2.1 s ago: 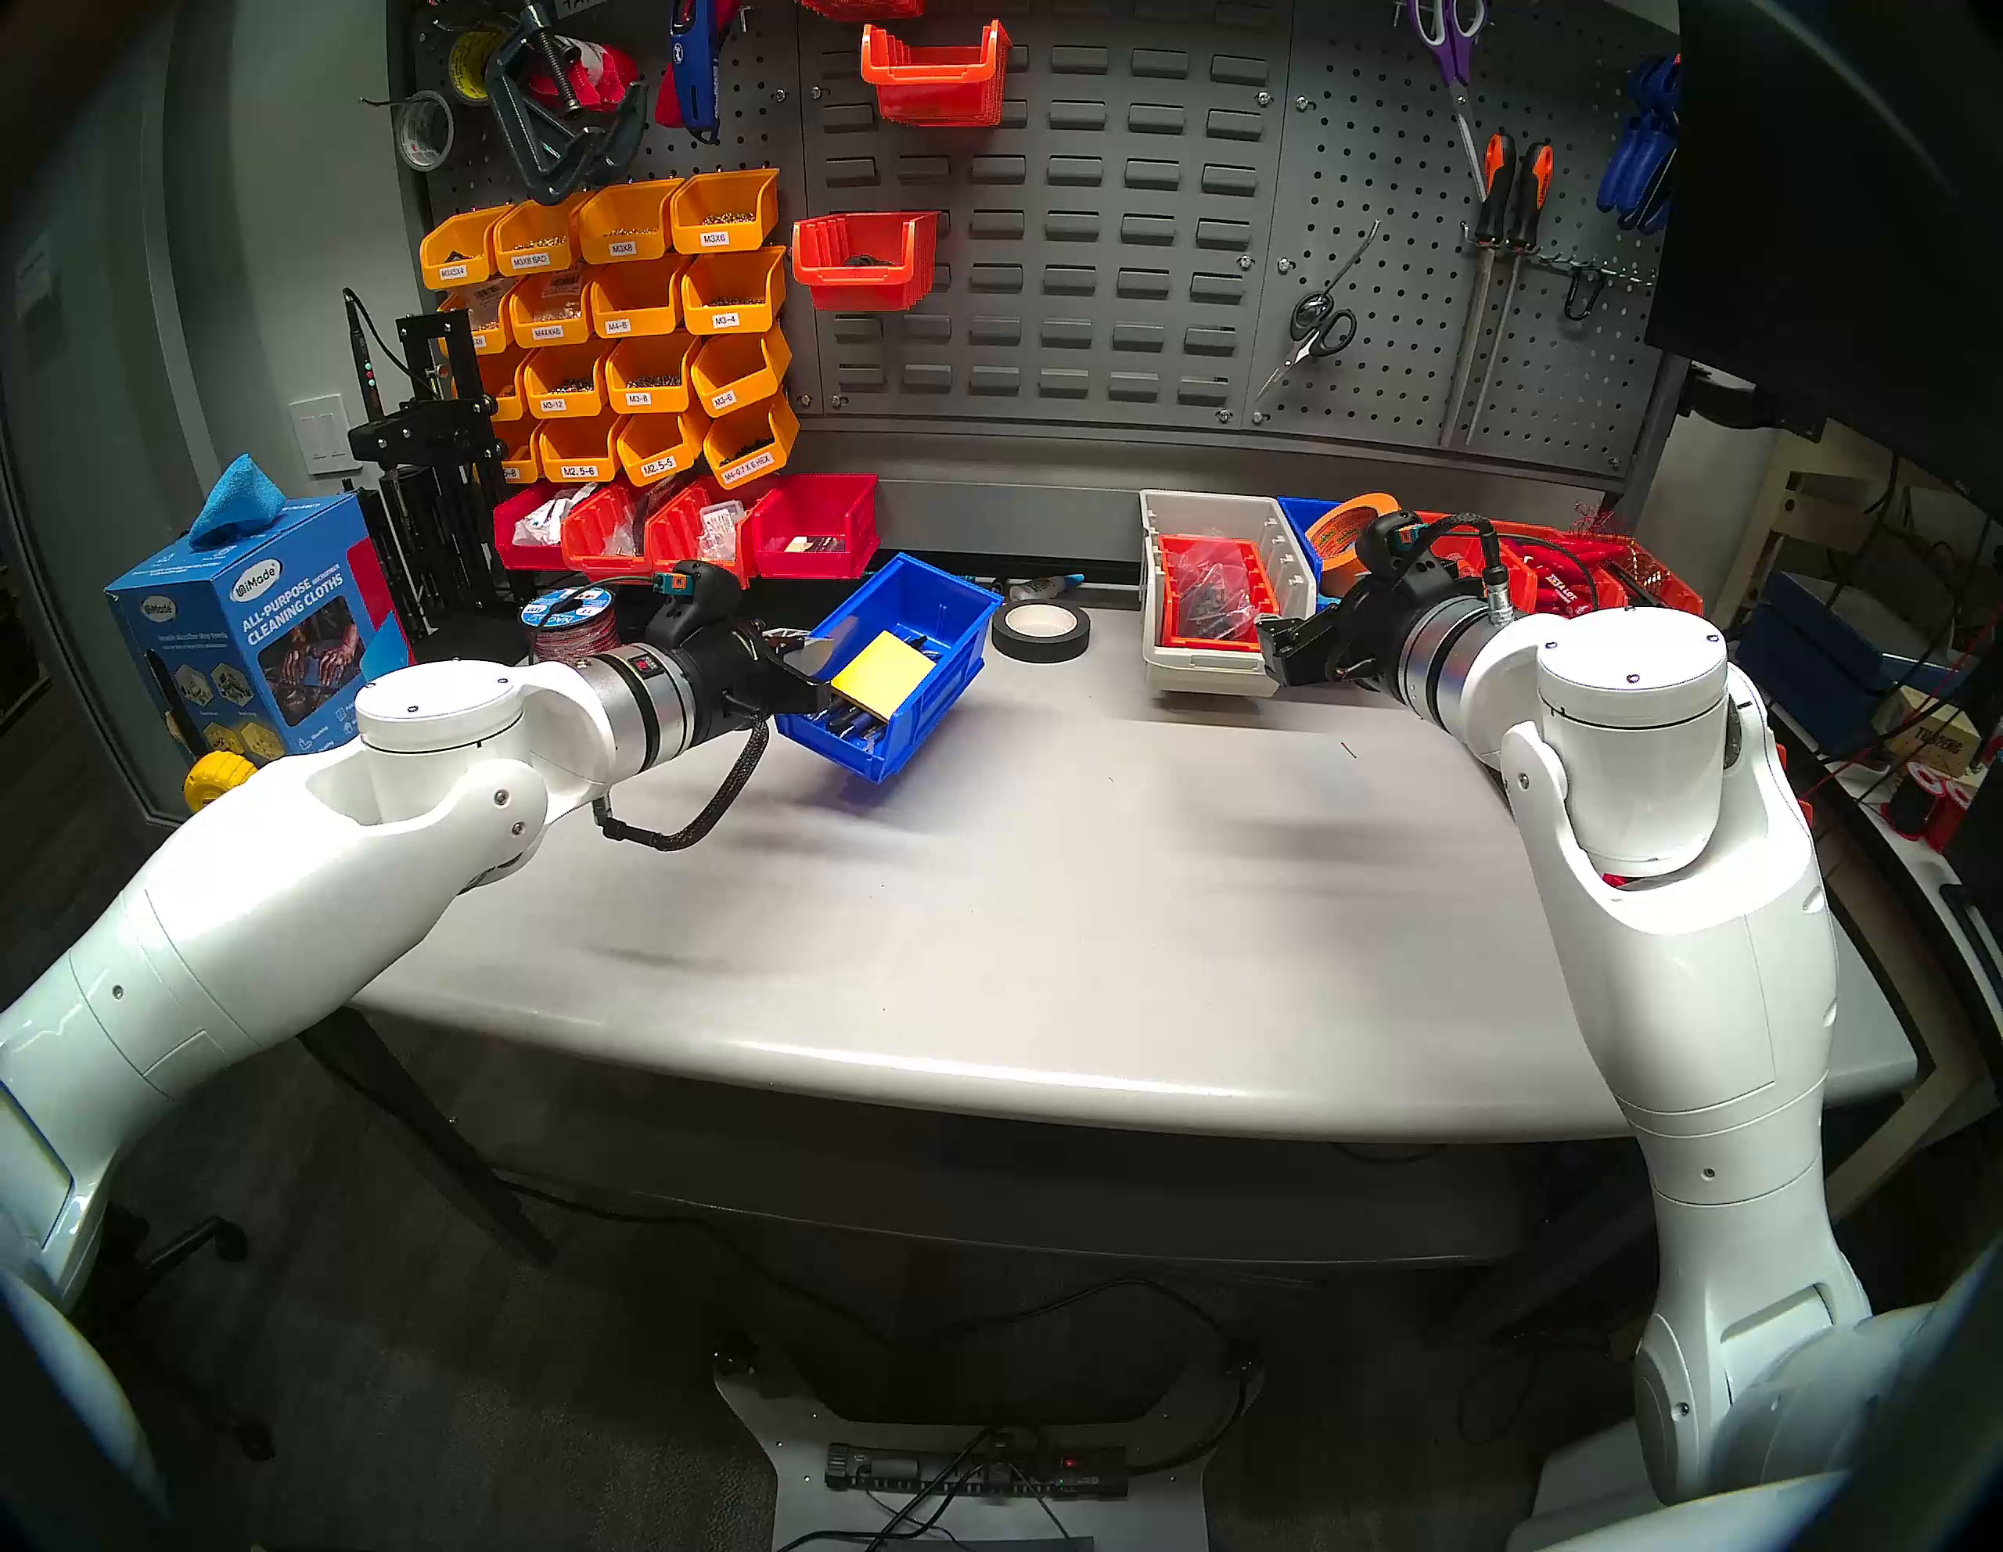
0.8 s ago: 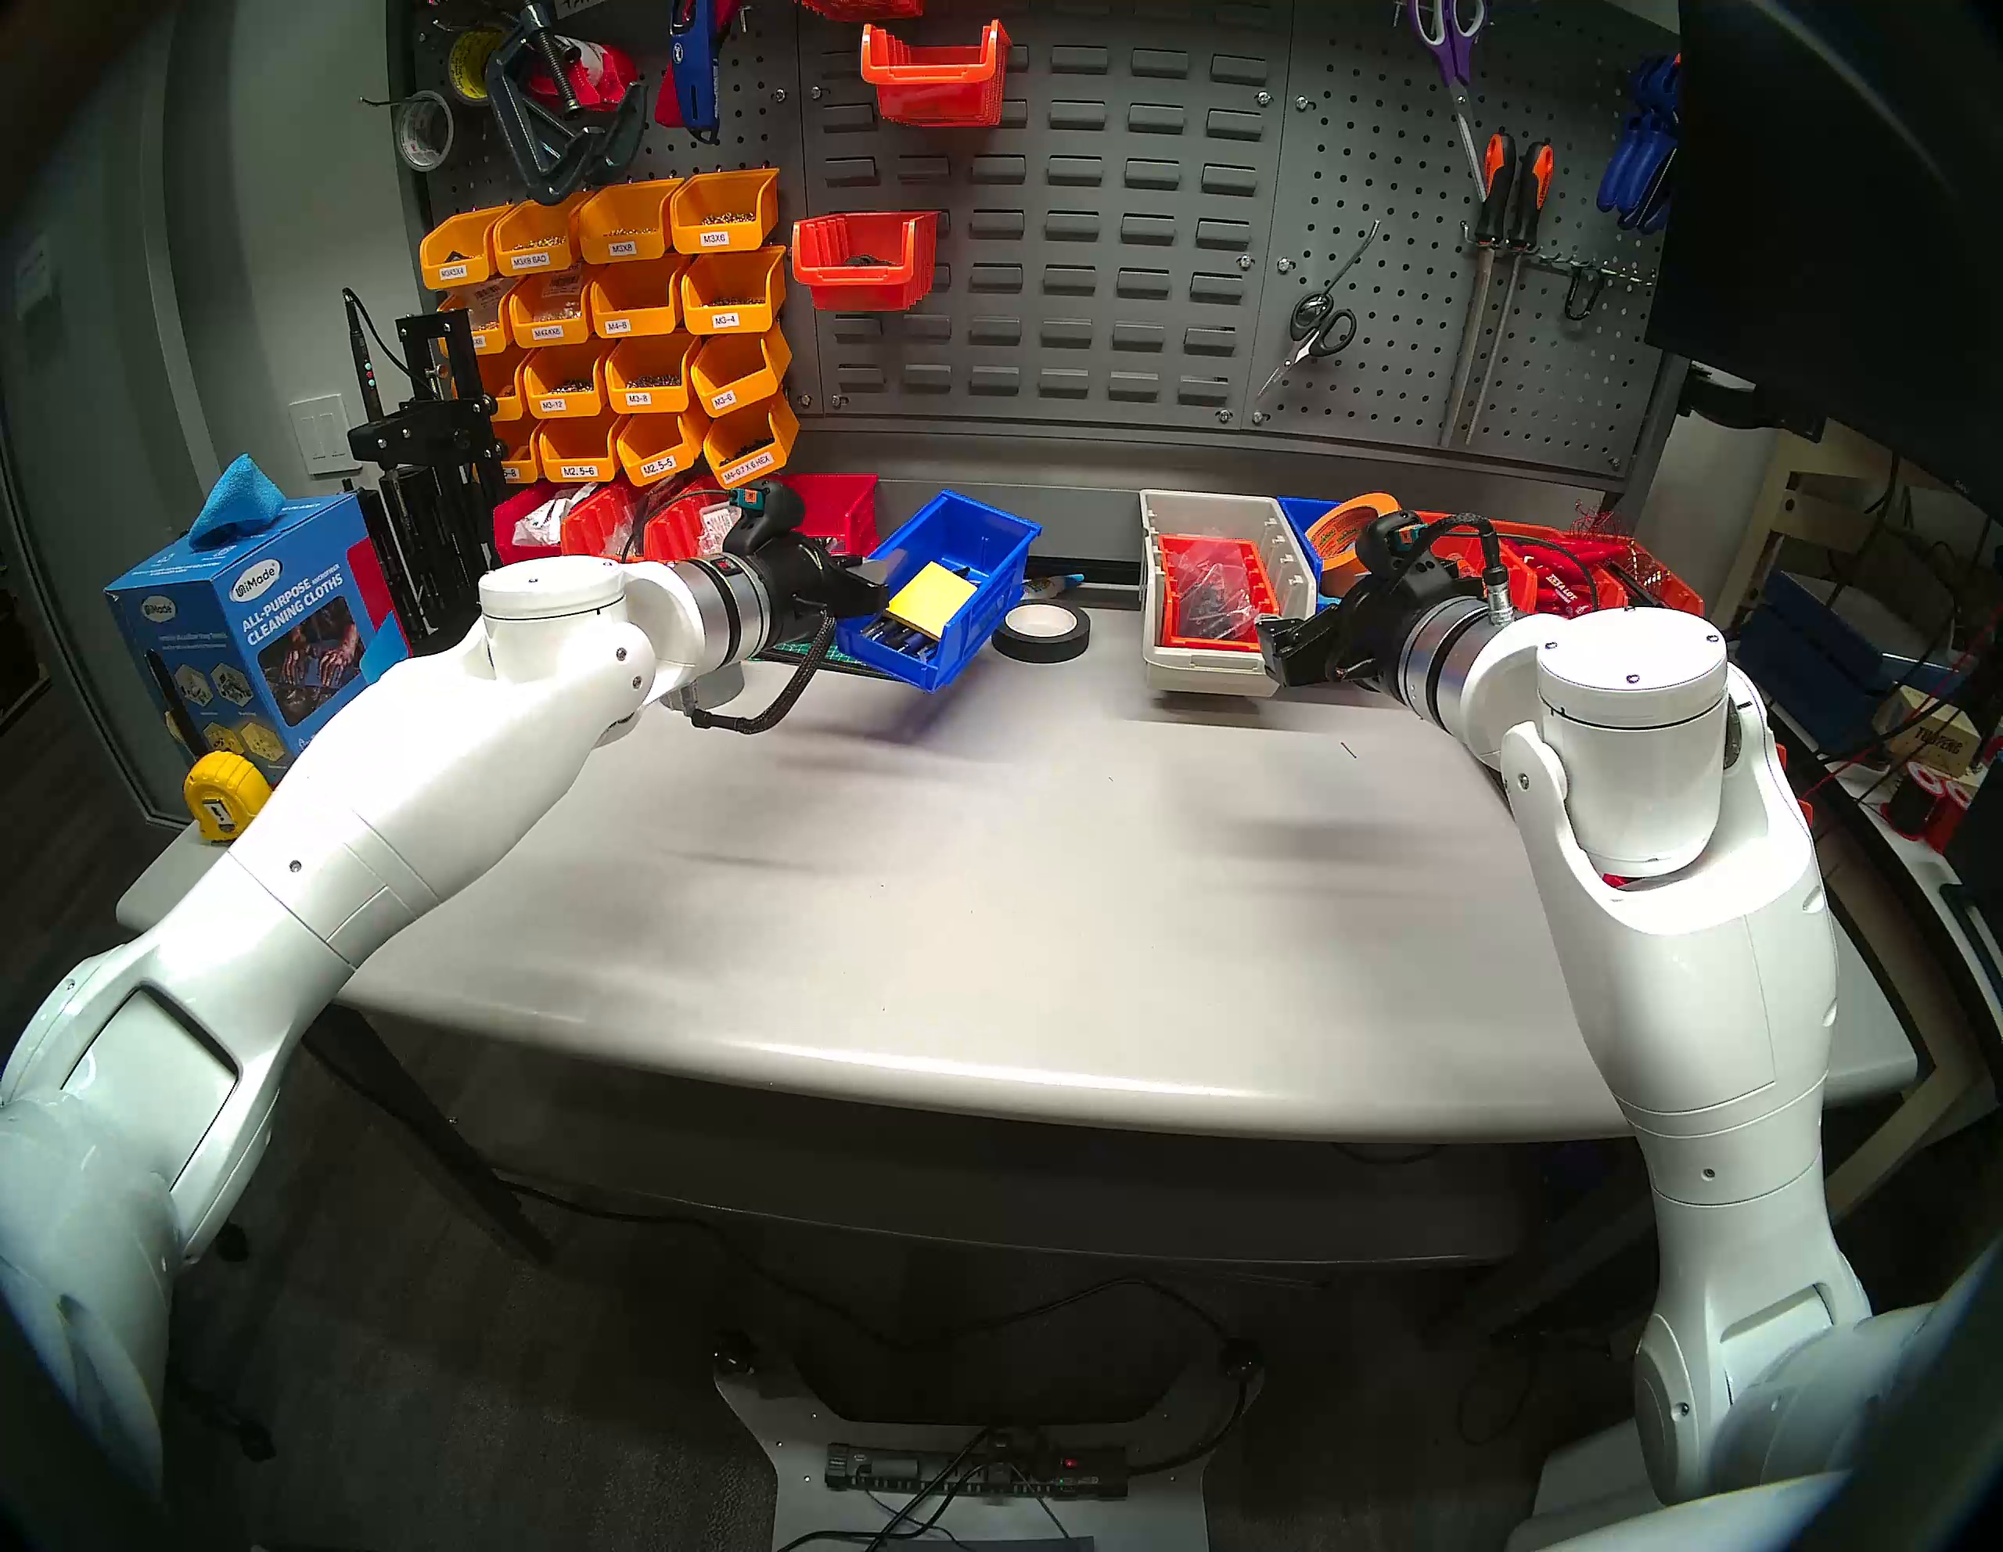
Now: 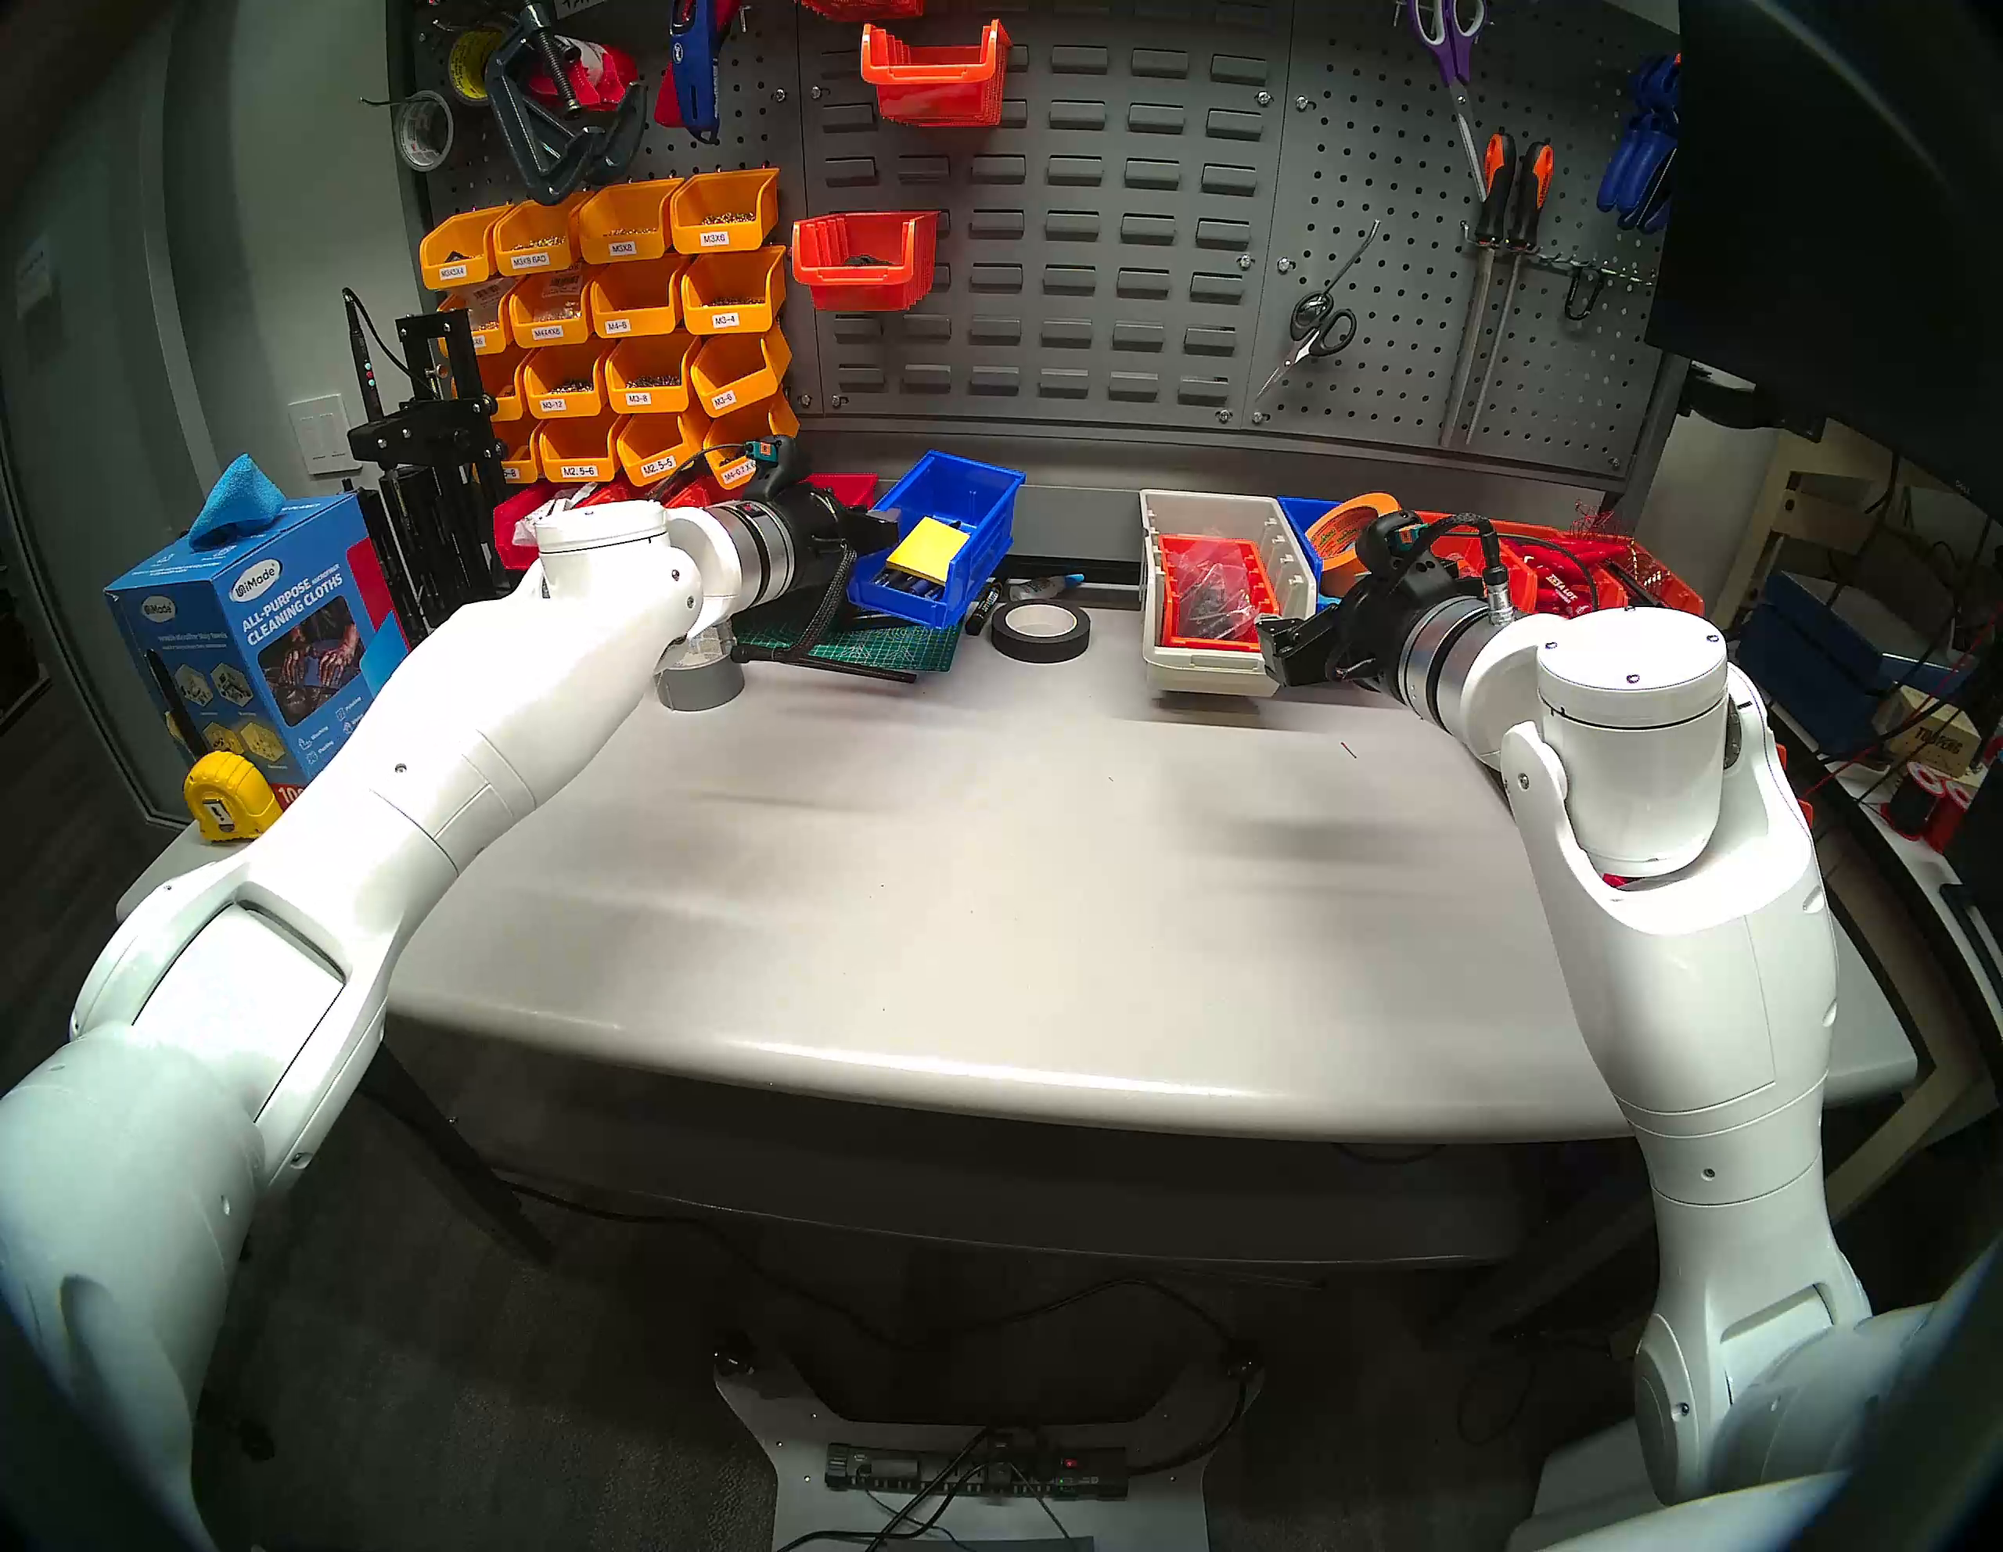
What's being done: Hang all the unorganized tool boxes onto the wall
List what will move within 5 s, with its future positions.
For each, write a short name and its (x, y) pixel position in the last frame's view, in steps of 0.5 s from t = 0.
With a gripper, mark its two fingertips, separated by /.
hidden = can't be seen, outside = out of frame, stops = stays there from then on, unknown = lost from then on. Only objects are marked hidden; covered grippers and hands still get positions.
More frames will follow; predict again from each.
blue bin with yellow note: (936, 538) (948, 530) (956, 526) (945, 541) (929, 553) (920, 557) (931, 541) (923, 608) (920, 628) stops
robot's left gripper: (858, 513)/(861, 513) (872, 496)/(875, 495) (884, 497)/(886, 497) (867, 516)/(870, 516) (850, 529)/(853, 529) (868, 507)/(871, 507) (881, 480)/(884, 480) (890, 458)/(893, 457) (895, 503)/(898, 503) (882, 598)/(952, 622) (816, 634)/(888, 669)

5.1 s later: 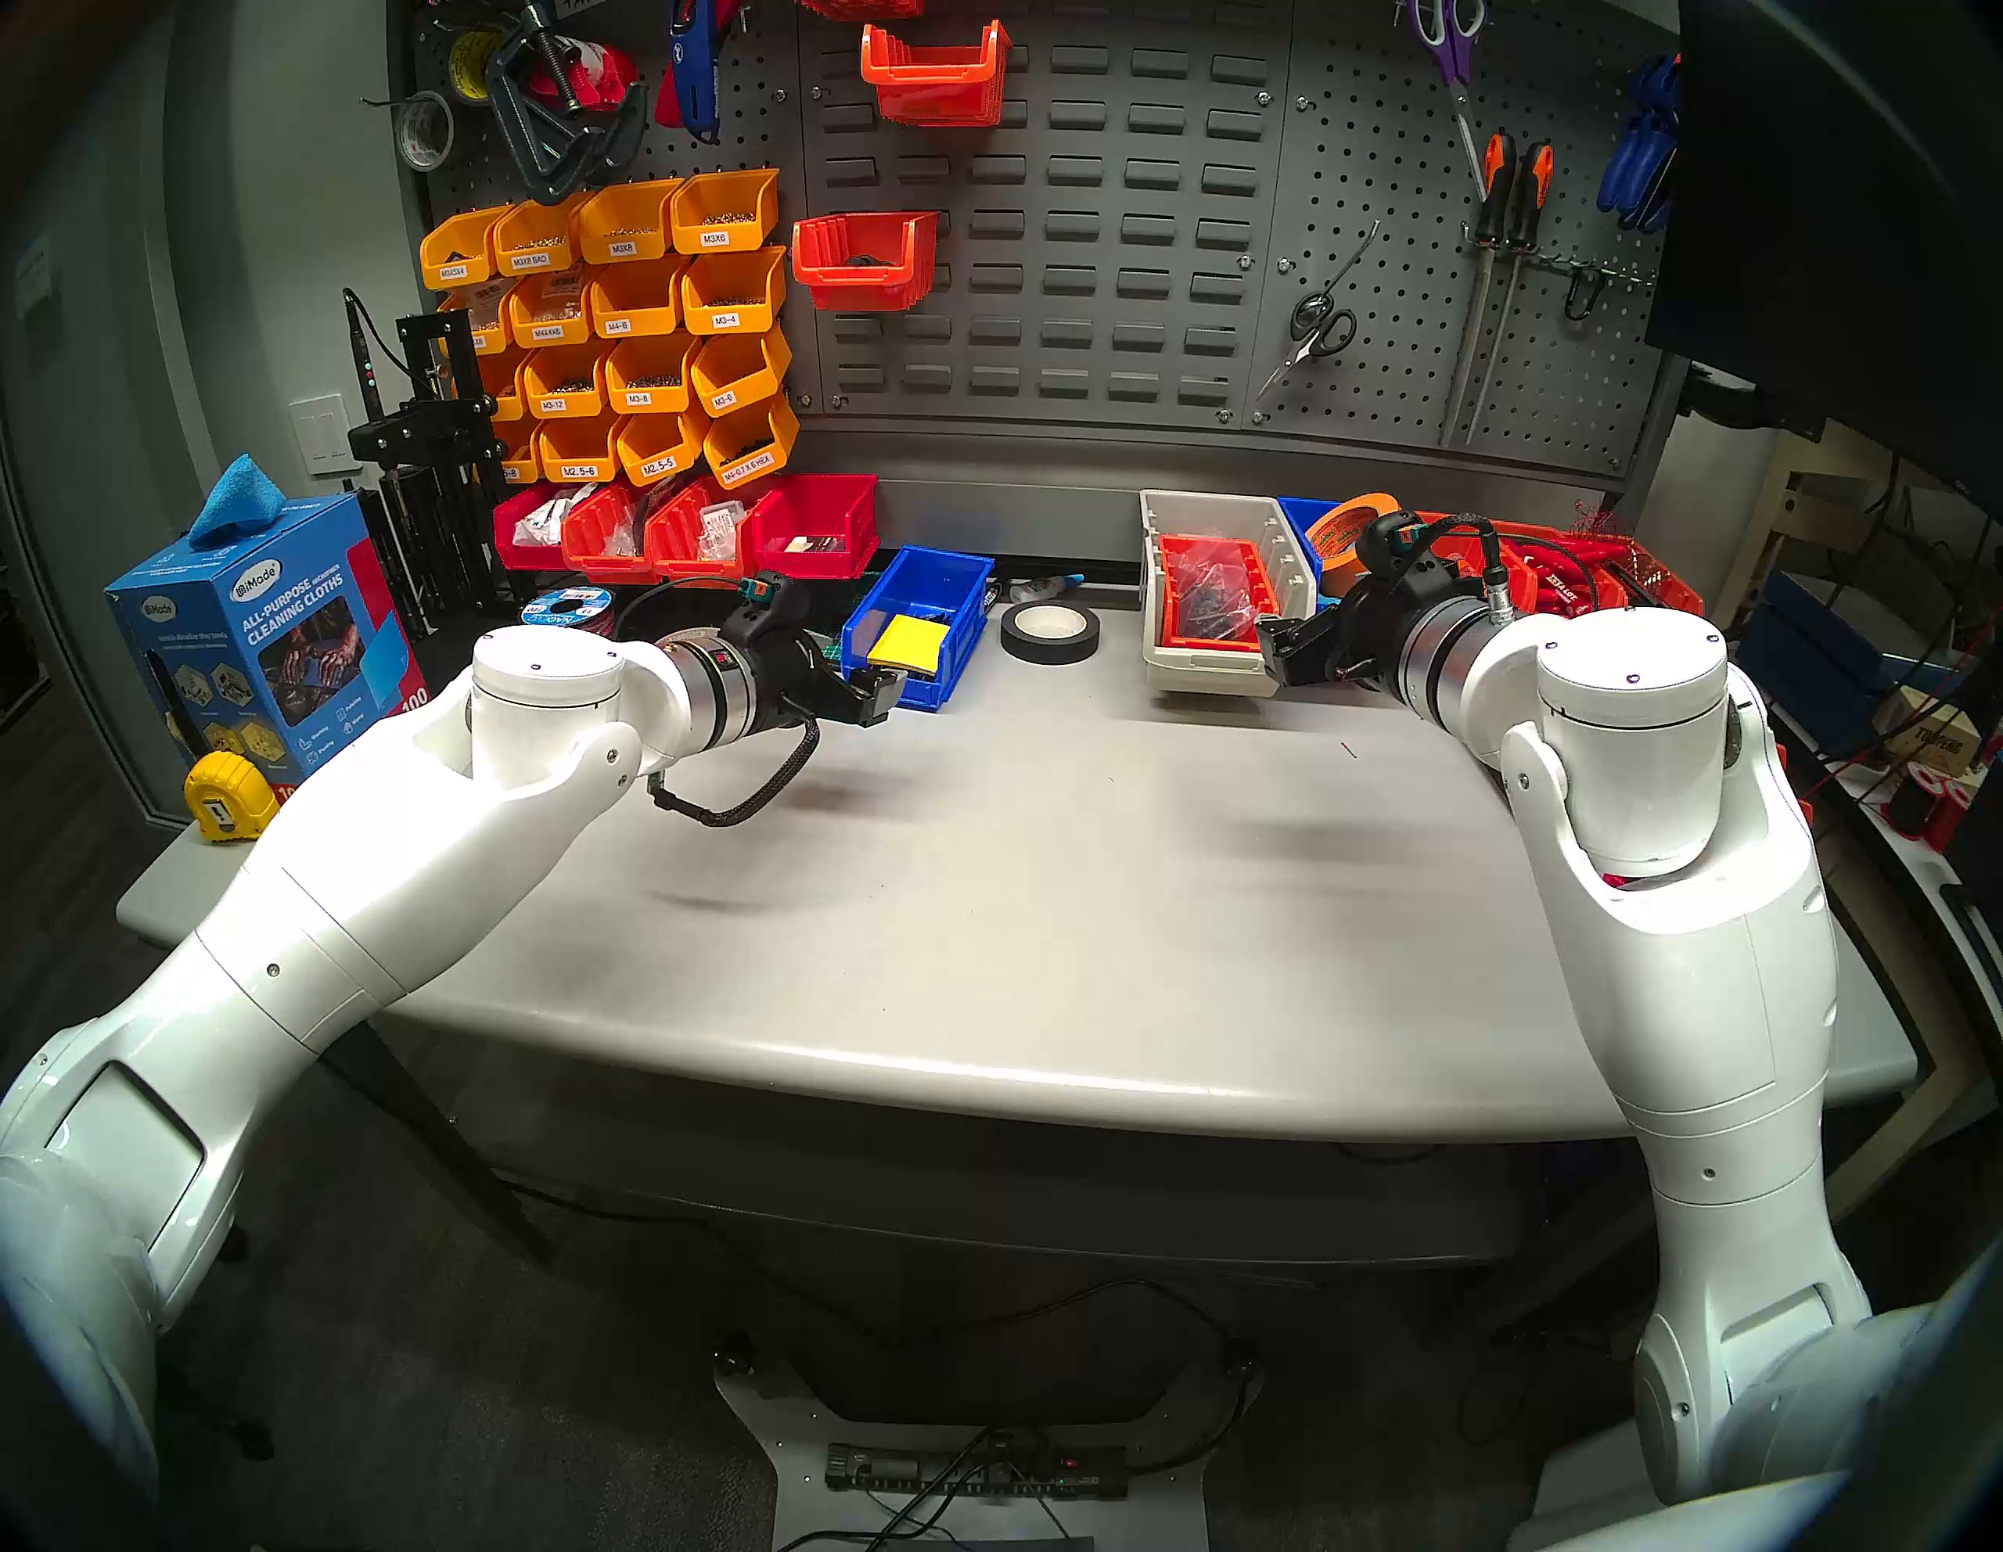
robot's left gripper: (803, 637)/(876, 671) (768, 635)/(846, 661) (776, 629)/(858, 655) (745, 660)/(819, 694) (735, 666)/(800, 717) (733, 684)/(794, 739) (731, 682)/(792, 737) (712, 666)/(782, 711) (769, 661)/(849, 692) (814, 639)/(899, 662) (836, 611)/(922, 629)

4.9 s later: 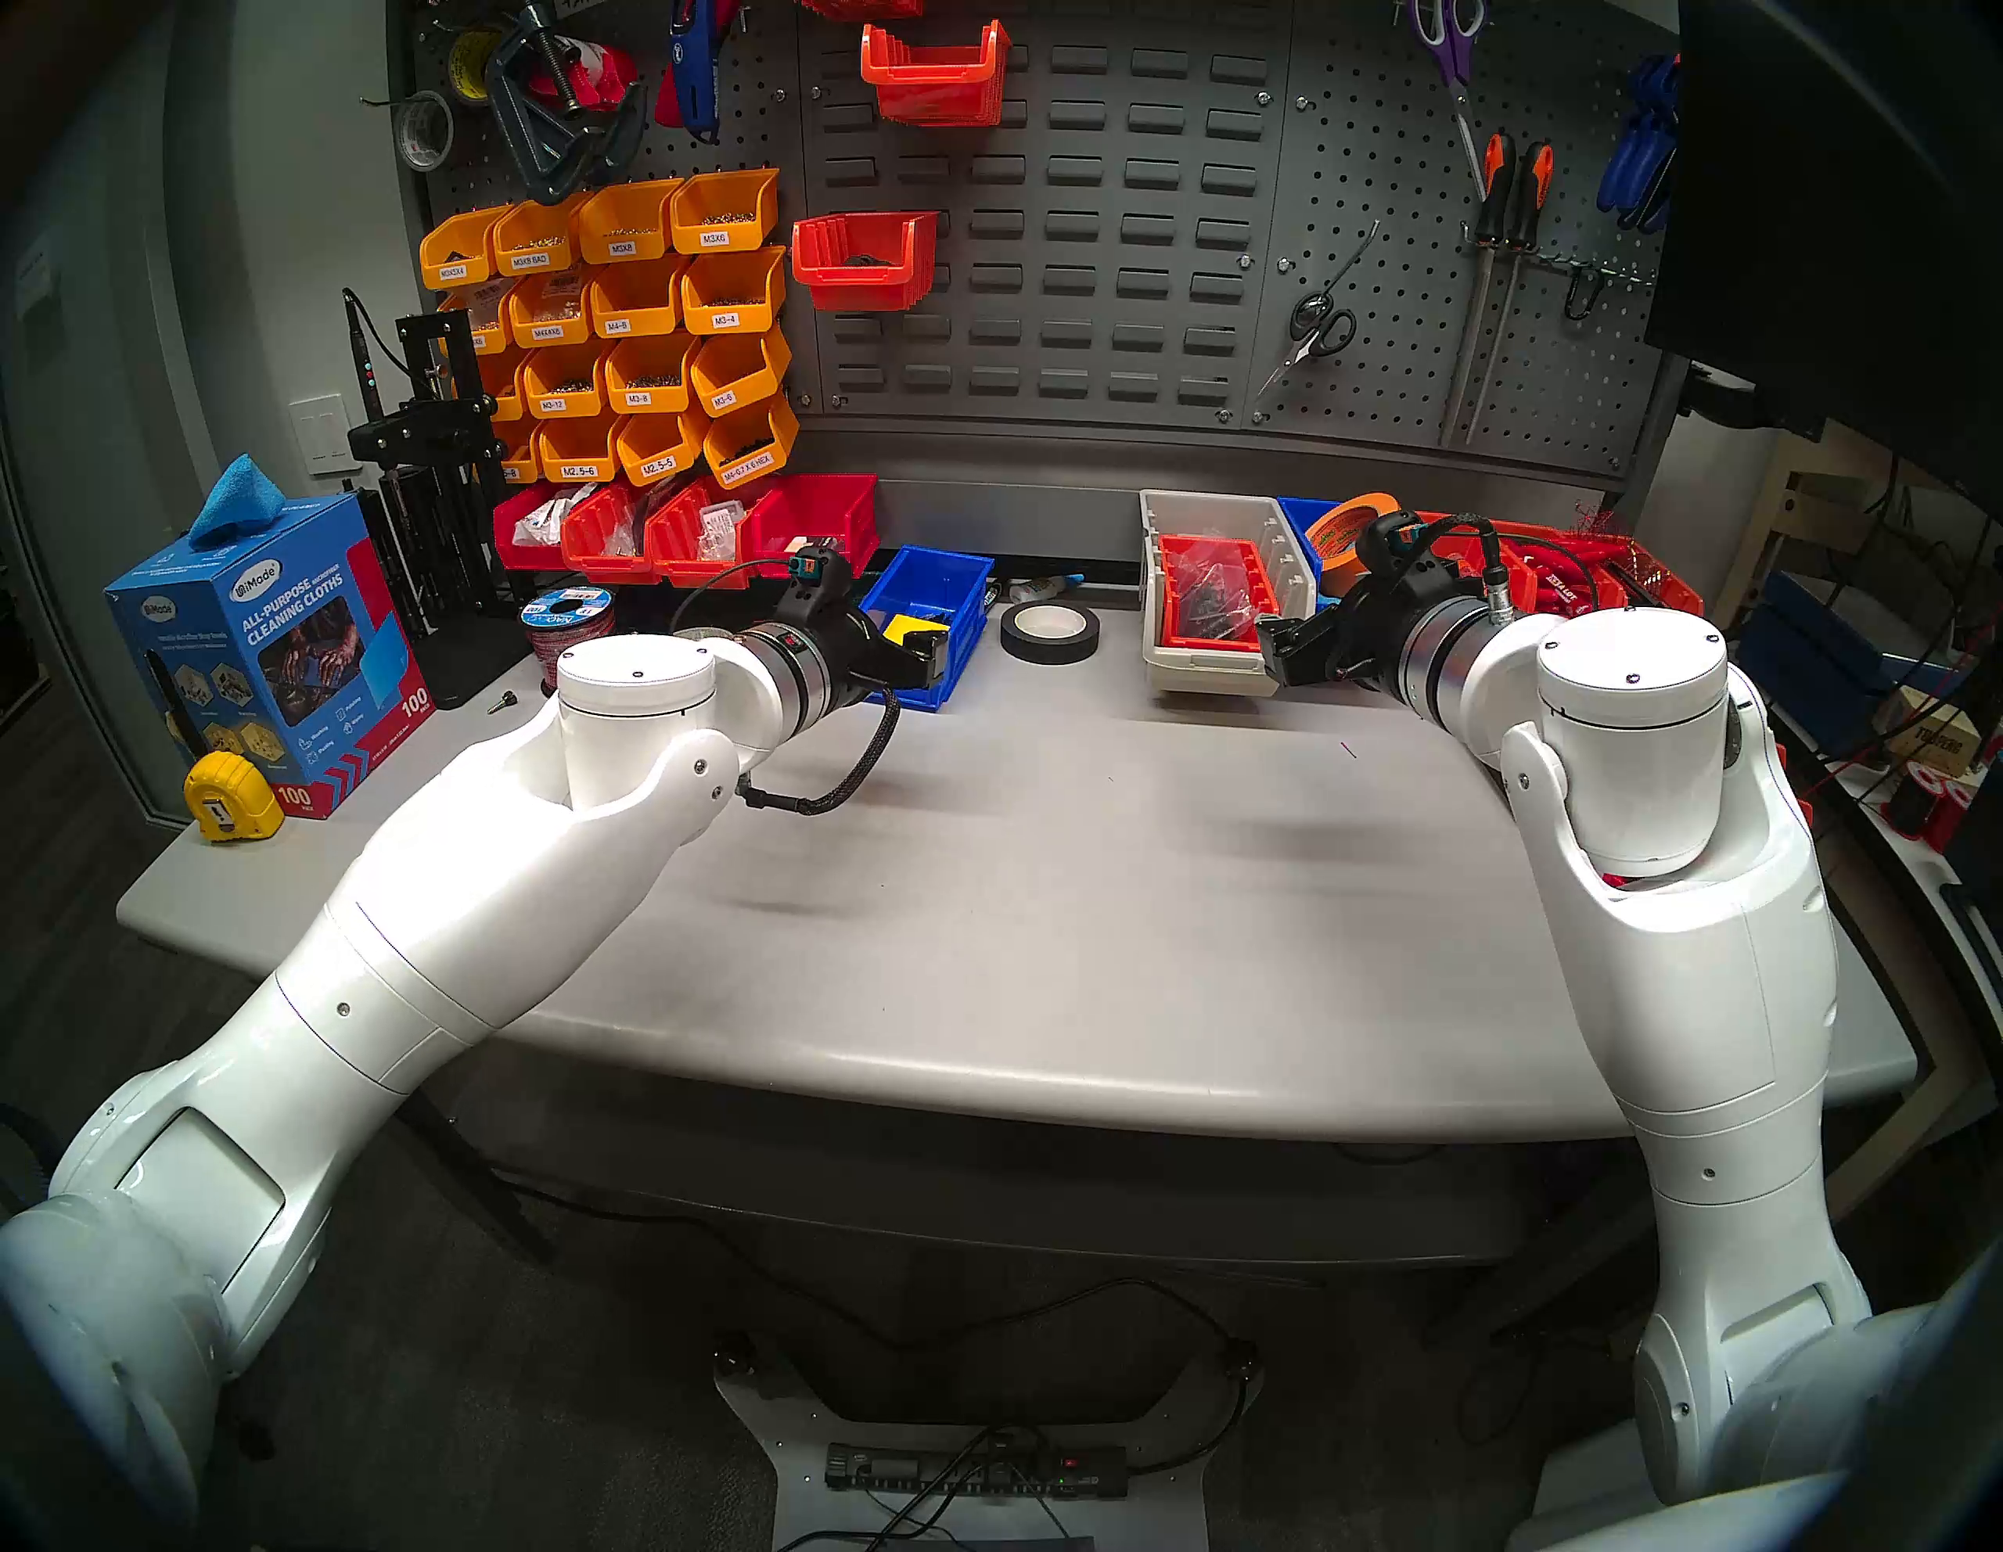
robot's left gripper: (836, 616)/(921, 636) (847, 604)/(933, 620) (879, 613)/(965, 630) (896, 647)/(978, 666) (897, 642)/(976, 664) (904, 632)/(982, 655) (913, 625)/(989, 647) (924, 620)/(999, 642) (971, 625)/(976, 626) (953, 625)/(958, 627) (952, 615)/(957, 617)

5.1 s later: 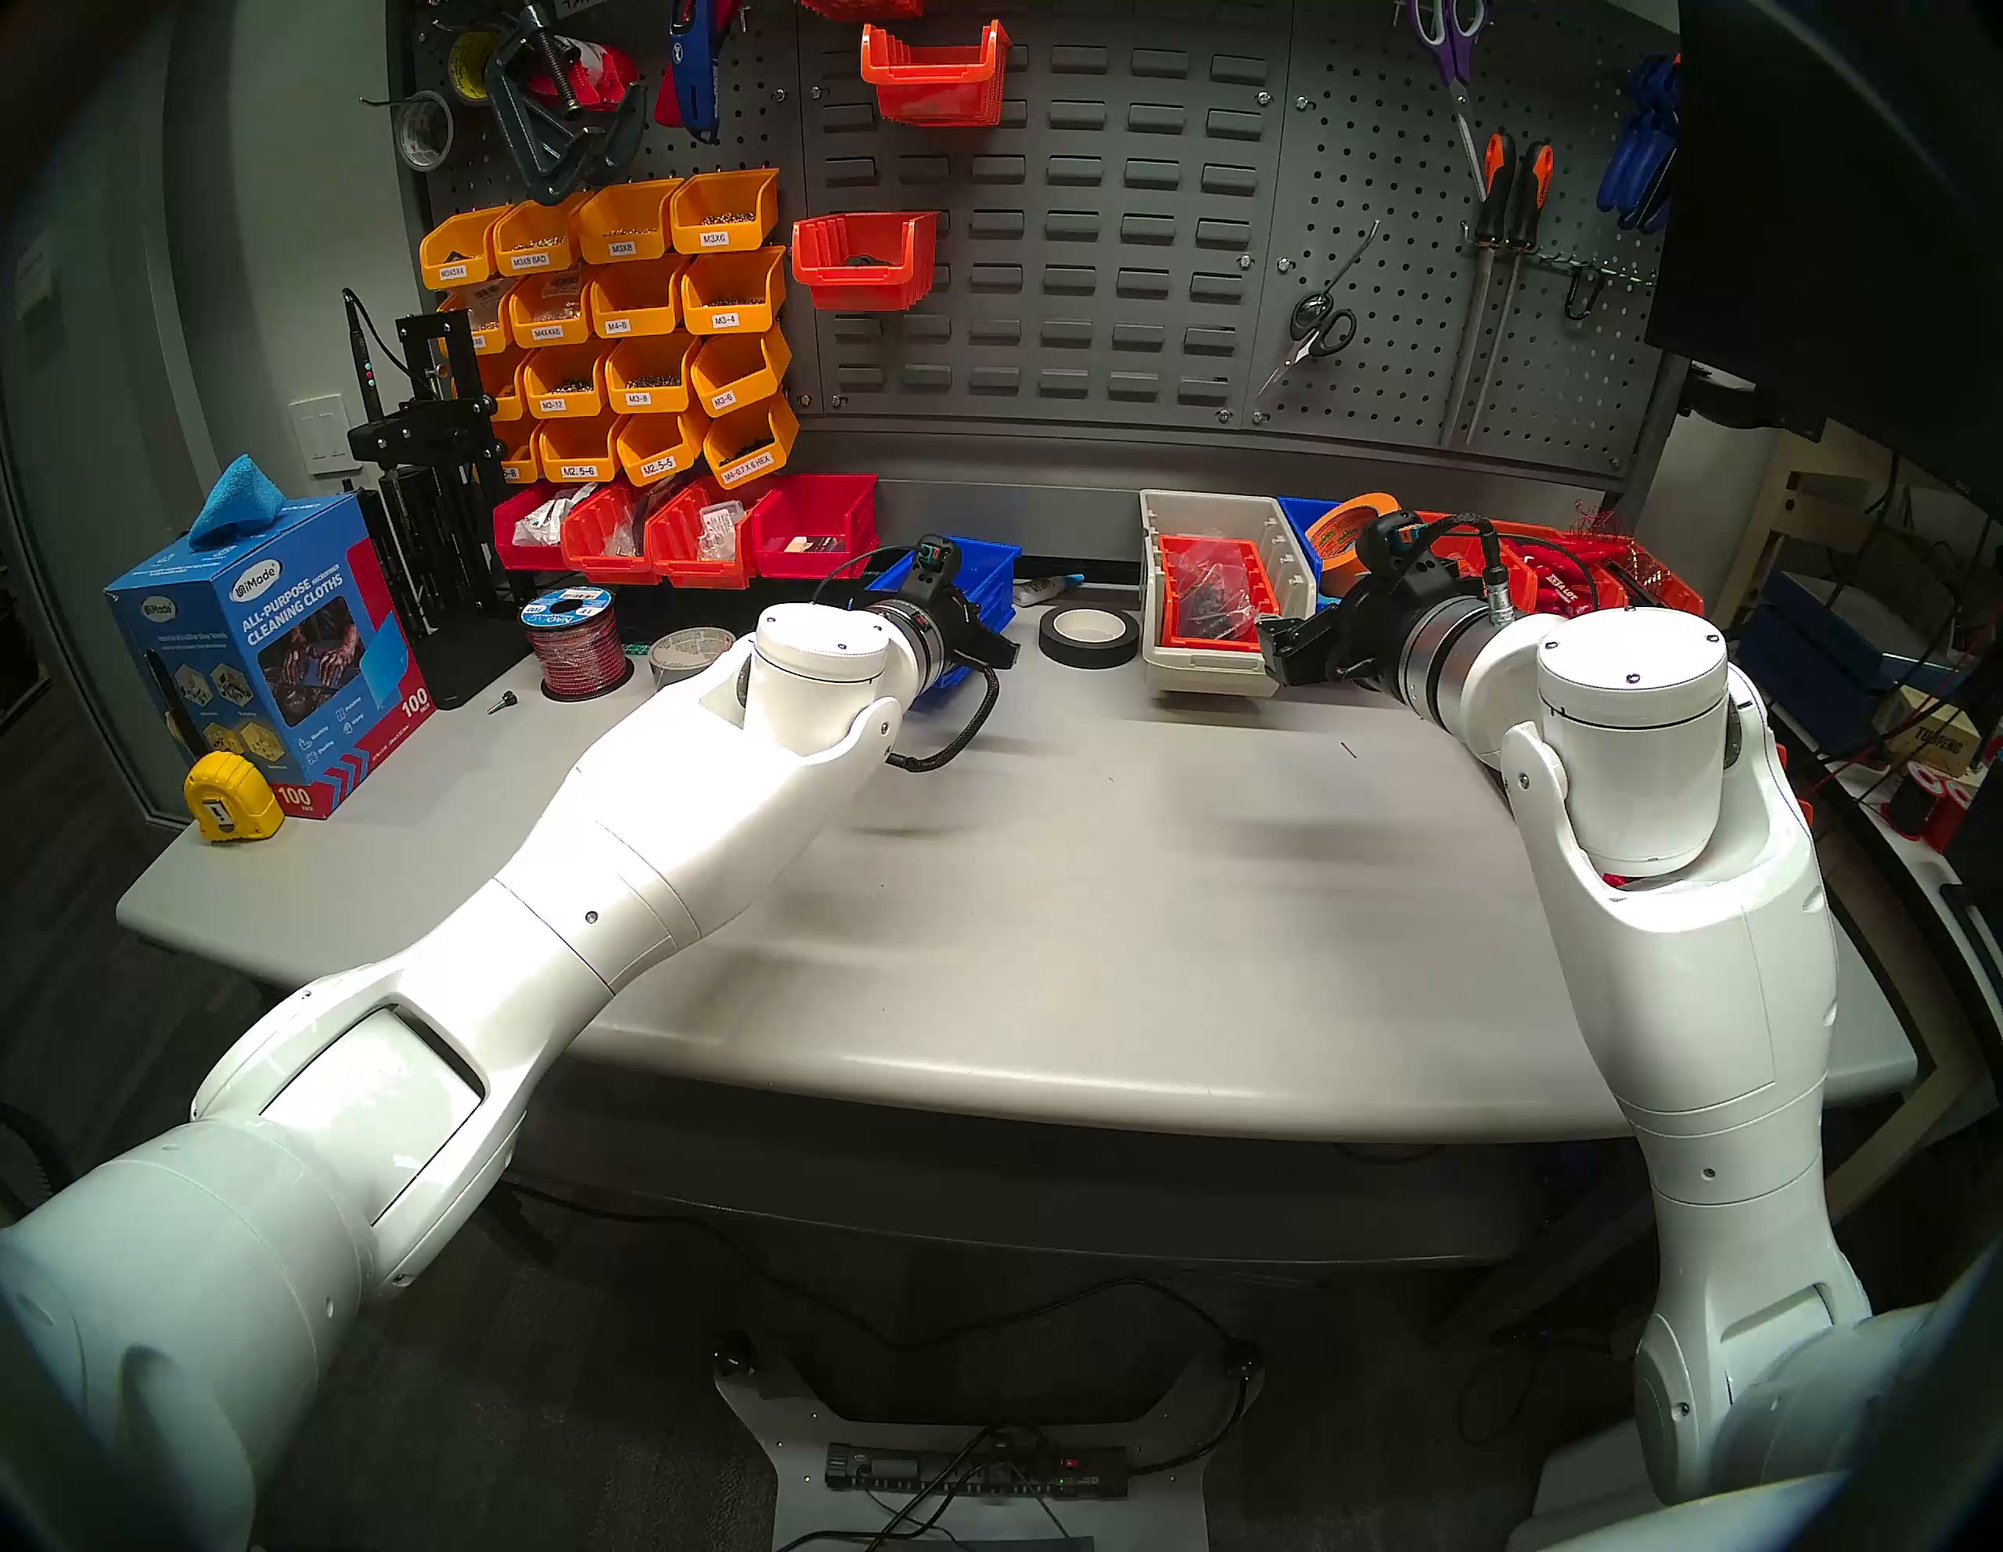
blue bin with yellow note: (933, 616) (935, 572) (948, 556) (969, 524) (968, 514) (962, 519) (953, 534) stops
robot's left gripper: (956, 605)/(961, 607) (965, 550)/(971, 552) (996, 543)/(1002, 545) (1030, 504)/(1036, 506) (1026, 493)/(1032, 495) (1022, 500)/(1028, 502) (1010, 515)/(1016, 517) (999, 523)/(1004, 525) (1009, 509)/(1015, 511) stops

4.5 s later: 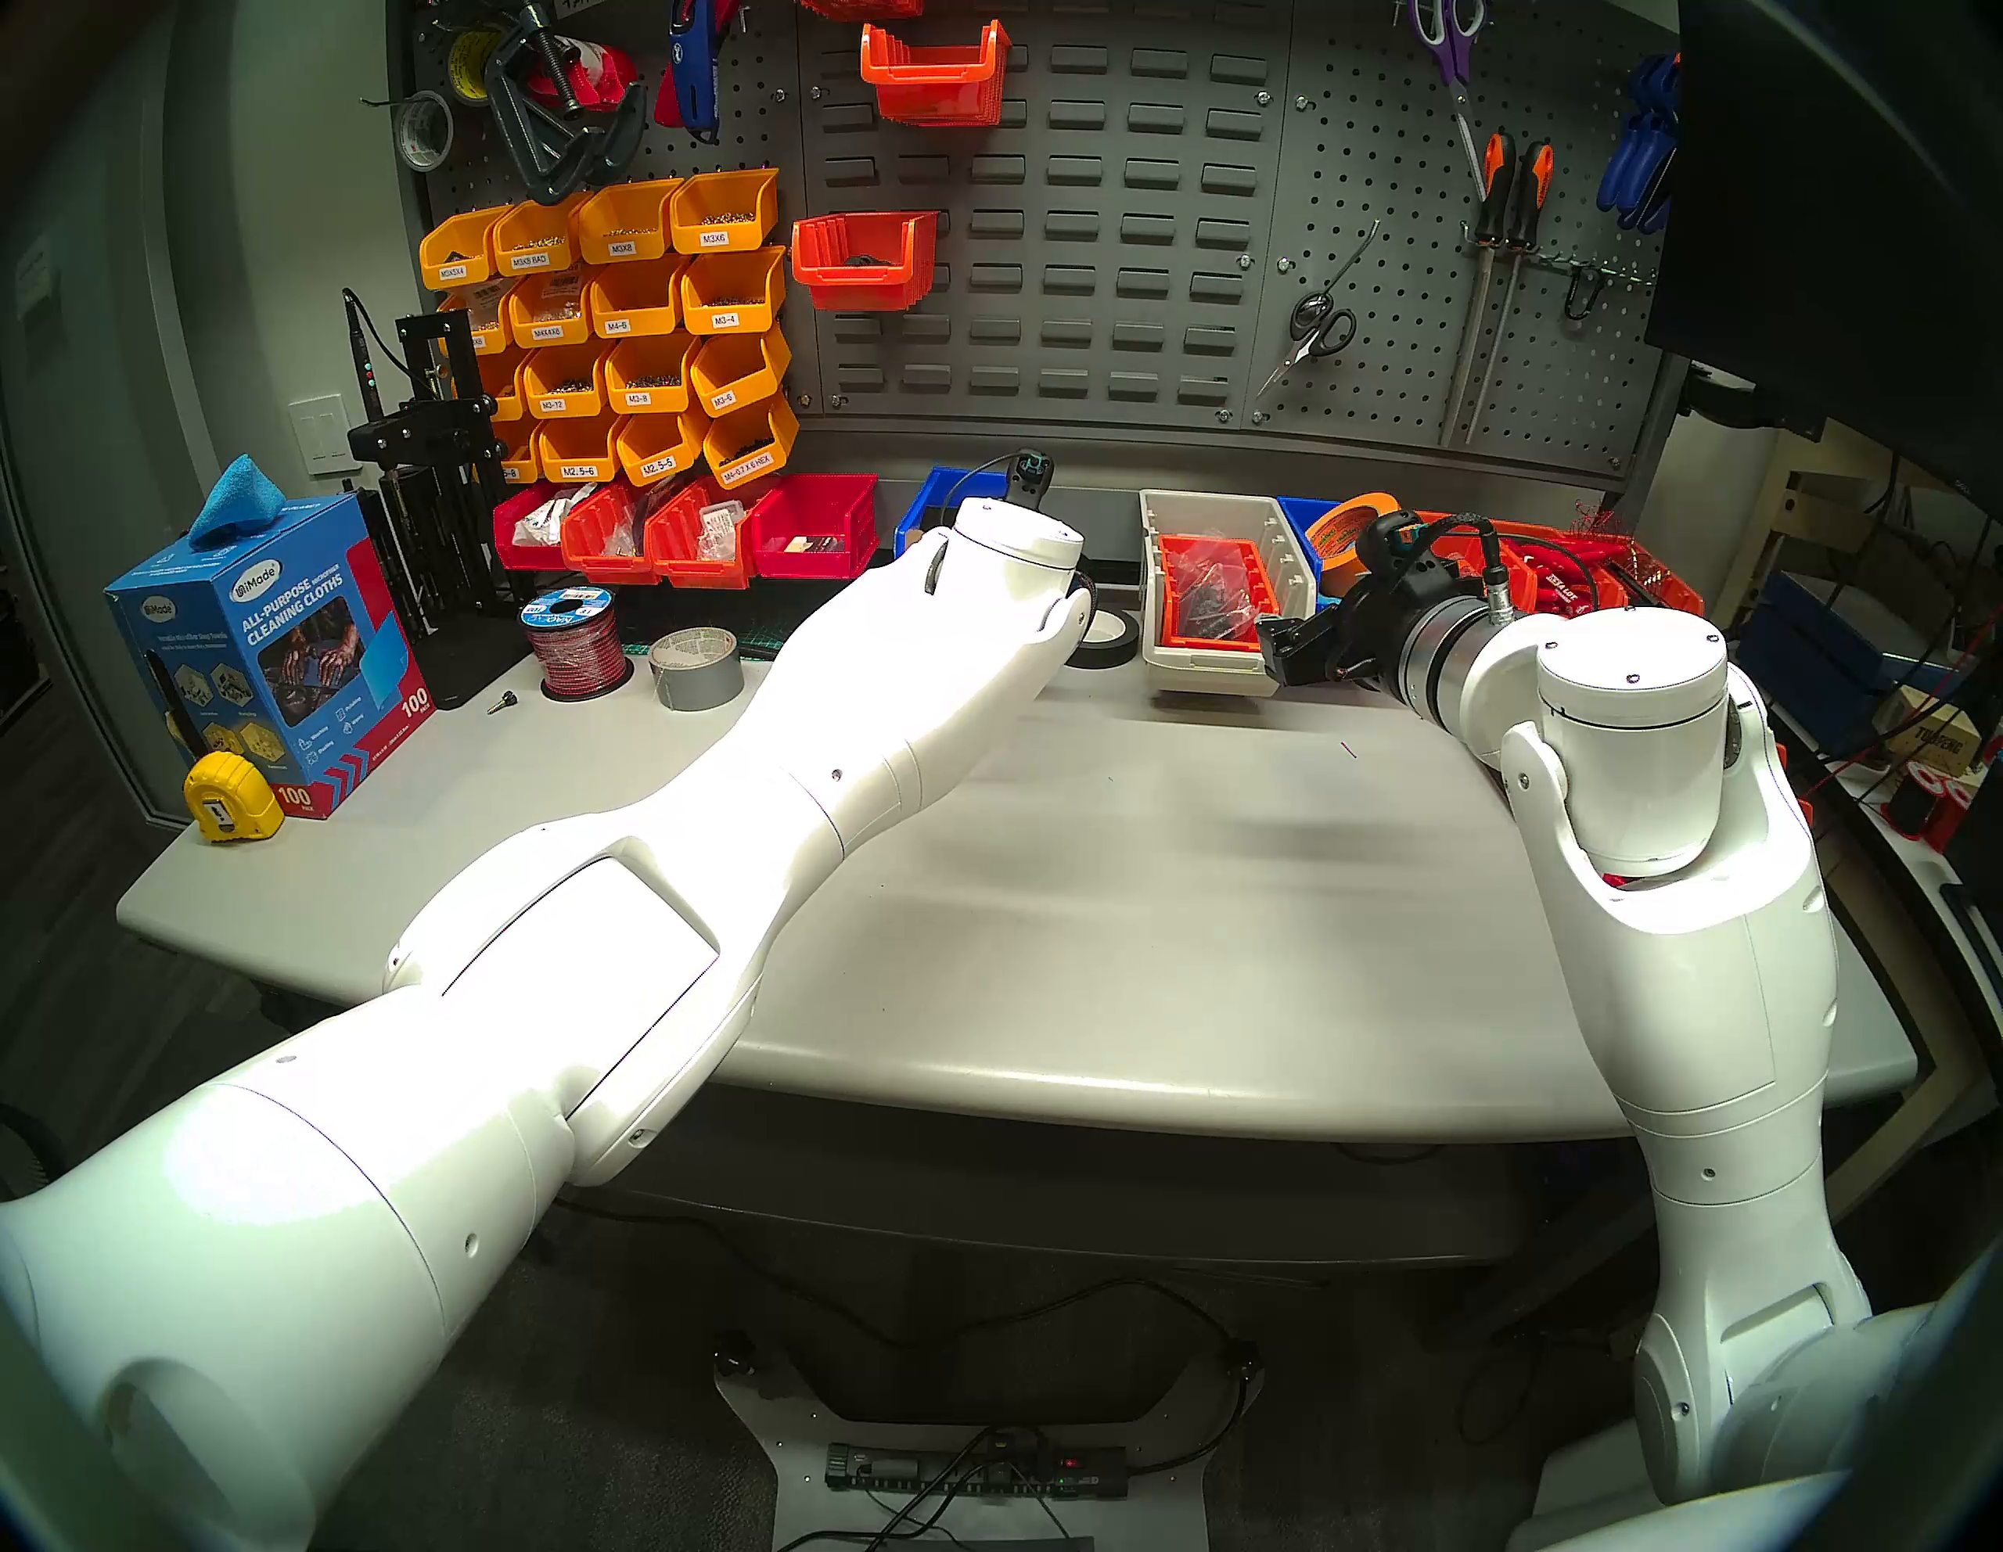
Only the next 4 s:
robot's left gripper: (1009, 522)/(1015, 524) (1017, 517)/(1023, 519) (1024, 524)/(1030, 526) (999, 537)/(1080, 556) (993, 552)/(1076, 575) (988, 549)/(1073, 576) (952, 541)/(1042, 568) (929, 551)/(1019, 582) (914, 547)/(1002, 579)

